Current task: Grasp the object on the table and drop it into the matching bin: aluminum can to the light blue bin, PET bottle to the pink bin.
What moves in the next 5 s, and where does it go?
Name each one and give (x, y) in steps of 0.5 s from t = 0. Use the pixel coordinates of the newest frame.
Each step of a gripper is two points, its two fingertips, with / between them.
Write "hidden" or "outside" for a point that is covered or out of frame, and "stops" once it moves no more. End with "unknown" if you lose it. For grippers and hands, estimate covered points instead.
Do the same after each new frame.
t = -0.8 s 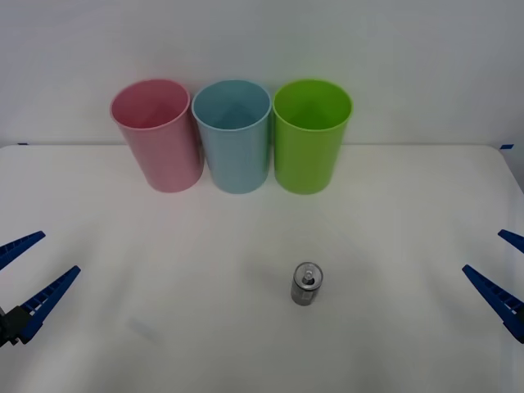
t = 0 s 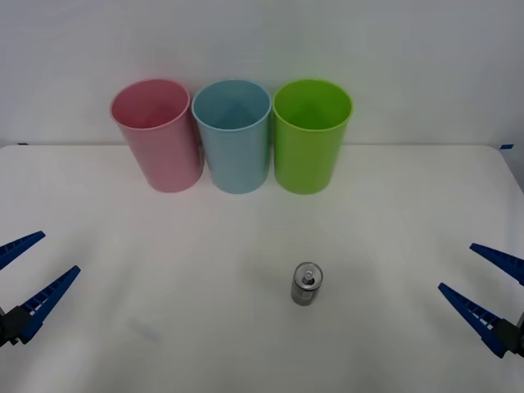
aluminum can: (307, 283) (307, 283) (307, 283) (307, 283) (307, 283) (307, 283) (307, 283) (306, 284) (302, 284) (302, 273) (306, 248)
robot's right gripper: (447, 281)/(476, 246) (415, 302)/(441, 262) (381, 308)/(405, 263) (350, 308)/(372, 264) (319, 308)/(343, 266) (296, 307)/(320, 265) (277, 300)/(304, 259) (278, 296)/(300, 262) (288, 281)/(291, 276) (289, 271)/(291, 268) (291, 245)/(293, 243)

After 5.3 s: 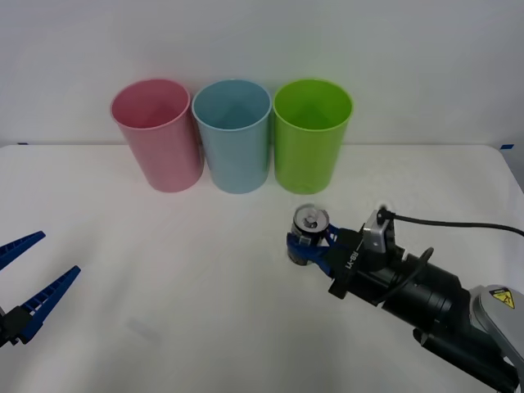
aluminum can: (308, 235) (299, 182) (287, 131) (261, 92) (243, 71) (231, 65) (224, 61) hidden hidden hidden hidden
robot's right gripper: (290, 228)/(292, 225) (284, 180)/(286, 177) (270, 118)/(272, 117) (245, 76)/(248, 75) (225, 55)/(228, 54) (215, 51)/(219, 51) (214, 51)/(218, 50) (199, 53)/(232, 48) (197, 63)/(245, 49) (226, 103)/(272, 80) (271, 157)/(311, 125)

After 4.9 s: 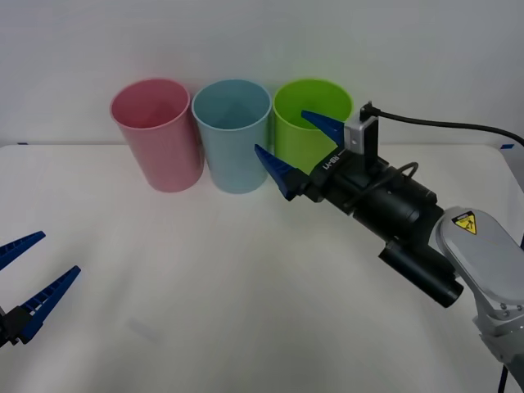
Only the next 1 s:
robot's right gripper: (259, 143)/(301, 113) (310, 194)/(346, 158) (357, 243)/(389, 201)

